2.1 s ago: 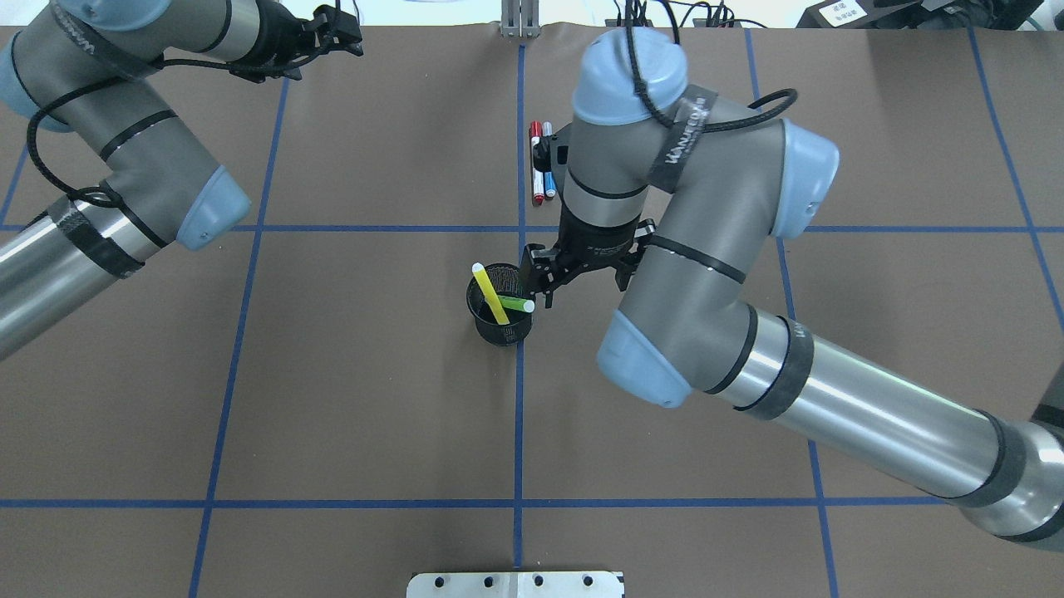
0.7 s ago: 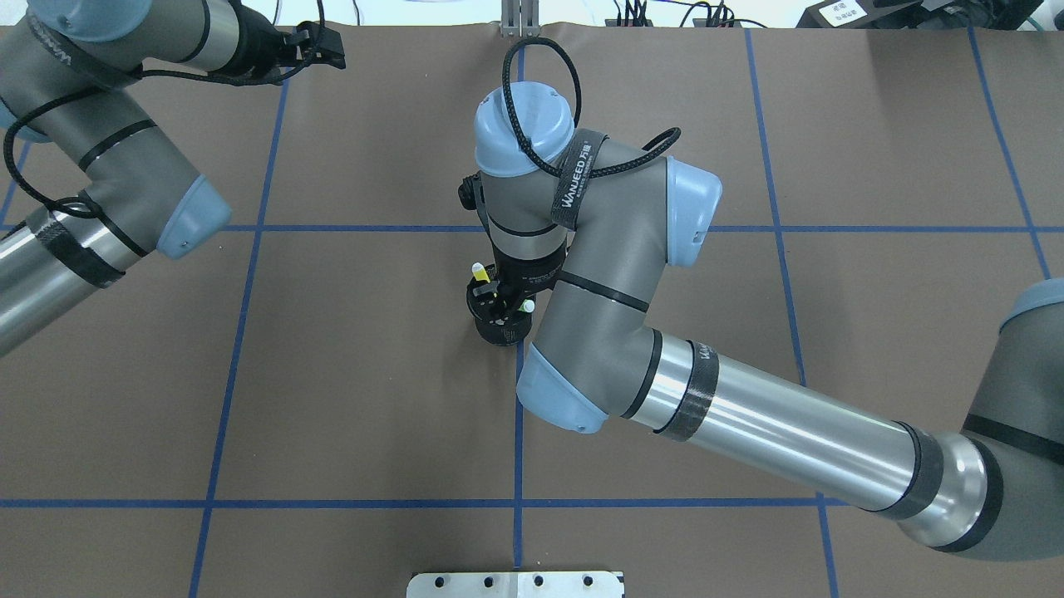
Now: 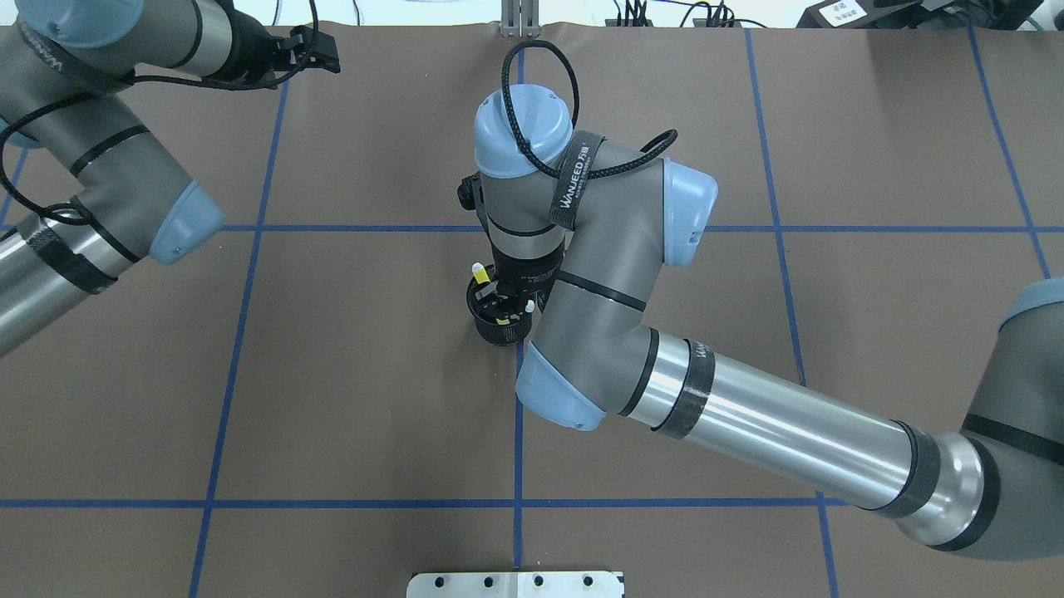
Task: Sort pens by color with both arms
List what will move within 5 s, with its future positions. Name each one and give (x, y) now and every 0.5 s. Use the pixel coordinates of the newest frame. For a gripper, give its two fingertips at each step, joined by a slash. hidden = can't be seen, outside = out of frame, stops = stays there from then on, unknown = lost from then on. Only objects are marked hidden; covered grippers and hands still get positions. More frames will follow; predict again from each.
green highlighter pen: (507, 302) (507, 302) hidden hidden (538, 254) (550, 180) hidden hidden hidden hidden hidden
robot's left gripper: (277, 81)/(335, 66) (277, 82)/(335, 67) (276, 81)/(334, 66) (276, 81)/(334, 66) (281, 81)/(339, 64) (281, 80)/(339, 64) (276, 85)/(334, 69) (270, 91)/(327, 75) (267, 95)/(324, 79) stops
robot's right gripper: (522, 320)/(542, 312) (524, 319)/(538, 313) (523, 317)/(533, 313) (536, 317)/(547, 313) (563, 278)/(575, 274) (578, 212)/(591, 209) (550, 167)/(563, 168) (495, 132)/(507, 134) (491, 137)/(501, 139) (495, 163)/(505, 164) (502, 162)/(512, 164)

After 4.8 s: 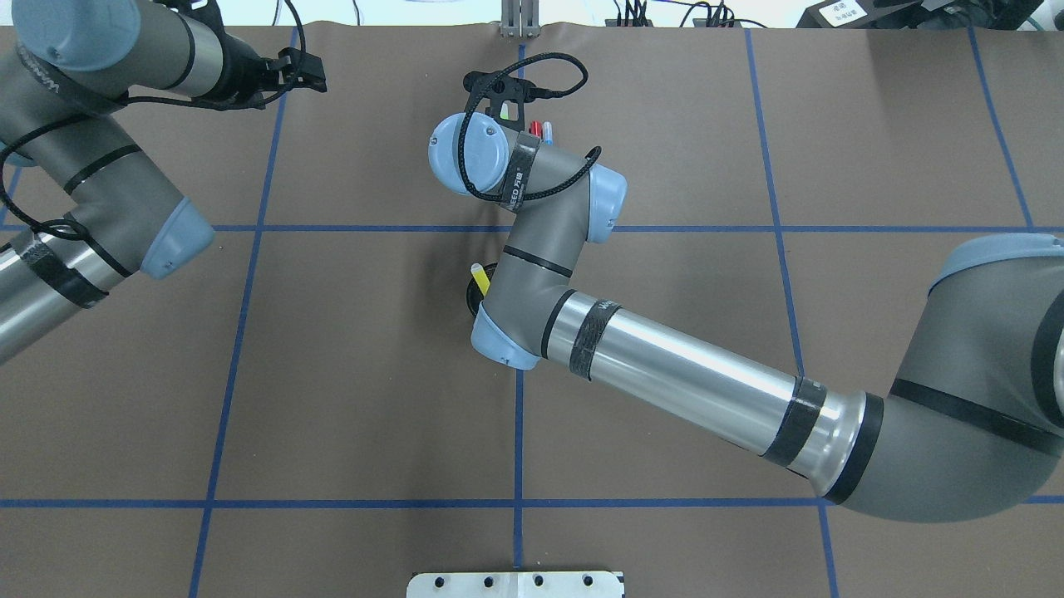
robot's left gripper: (265, 101)/(321, 85) (266, 101)/(322, 86) (278, 103)/(334, 88) (315, 156)/(374, 133) (363, 221)/(432, 197) (432, 233)/(497, 209) (446, 247)/(507, 226) (446, 258)/(491, 242) (457, 267)/(490, 256) (464, 275)/(494, 266) (466, 276)/(491, 268)
robot's right gripper: (500, 163)/(510, 165) (492, 160)/(521, 163) (488, 126)/(548, 135) (552, 95)/(614, 108) (592, 105)/(655, 116) (610, 109)/(673, 118) (620, 117)/(682, 123) (620, 119)/(683, 124) stops

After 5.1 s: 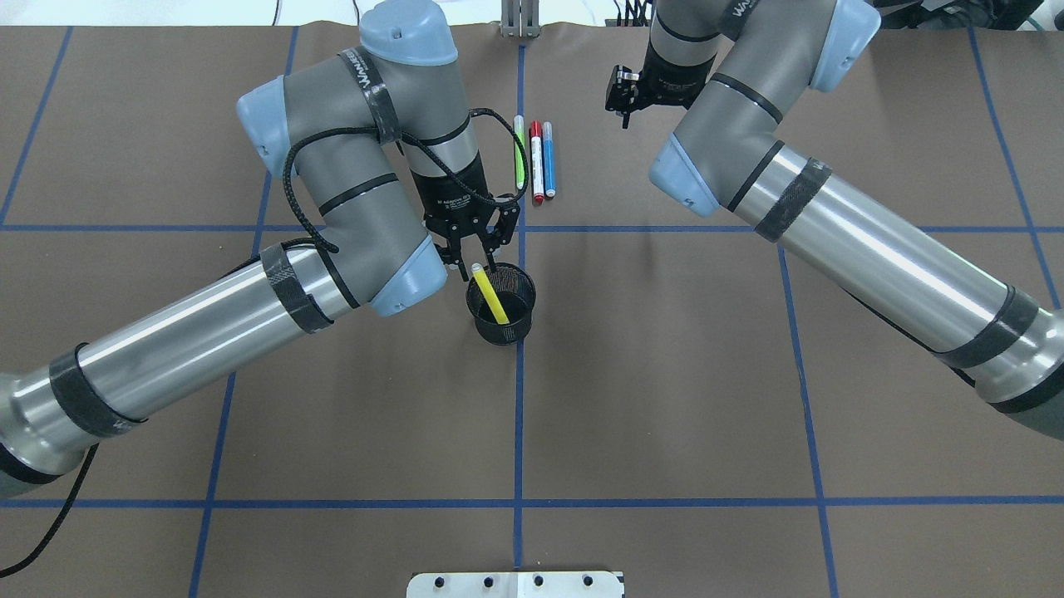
yellow highlighter pen: (490, 294) (489, 297) (478, 289) (447, 257) (430, 163) (430, 86) (438, 79) (447, 71) (456, 70) (464, 81) (473, 97)
robot's left gripper: (466, 276)/(491, 268) (471, 274)/(484, 270) (465, 274)/(477, 270) (429, 253)/(443, 249) (398, 137)/(413, 132) (393, 16)/(407, 11) outside (436, 23)/(446, 17) (443, 64)/(452, 58) (451, 77)/(460, 71) (462, 91)/(470, 85)
robot's right gripper: (627, 124)/(690, 128) (630, 126)/(692, 130) (630, 126)/(693, 129) (631, 122)/(694, 126) (635, 116)/(698, 120) (642, 105)/(705, 110) (649, 103)/(712, 109) (655, 105)/(717, 111) stops

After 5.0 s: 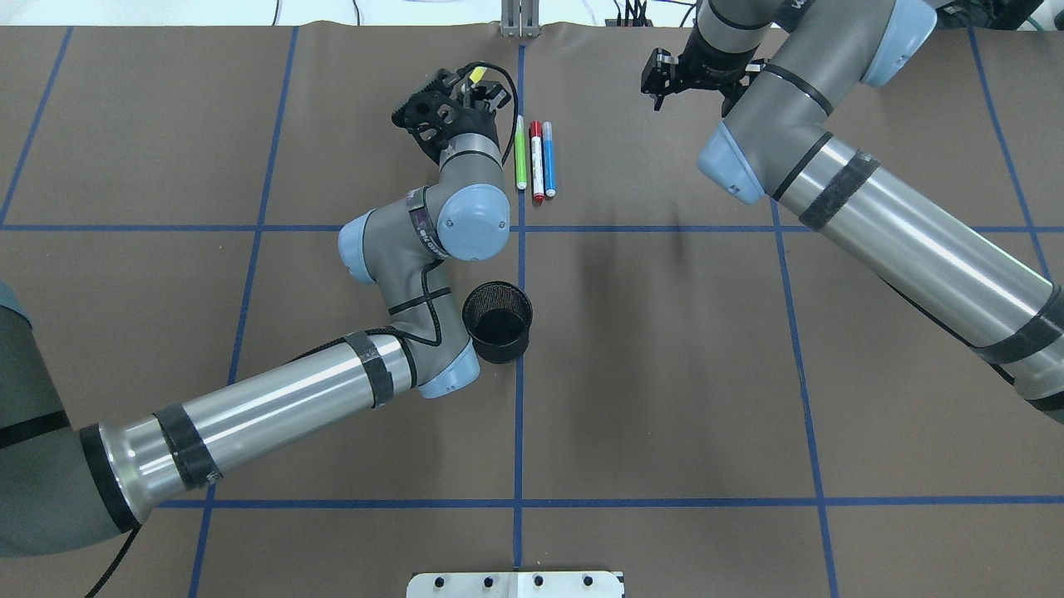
yellow highlighter pen: (472, 96) (481, 108) hidden hidden hidden hidden hidden (489, 135) stops
robot's left gripper: (460, 90)/(469, 84) (471, 100)/(480, 94) (465, 108)/(487, 92) (469, 99)/(526, 78) (426, 73)/(490, 66) (333, 29)/(398, 19) (197, 17)/(265, 28) outside/(103, 17) outside outside outside
robot's right gripper: (659, 106)/(720, 112) (660, 107)/(721, 113) (661, 106)/(723, 112) (668, 100)/(730, 104) (691, 78)/(754, 79) (718, 59)/(782, 61) (786, 68)/(851, 69) (902, 81)/(970, 87) (1011, 94)/outside outside outside

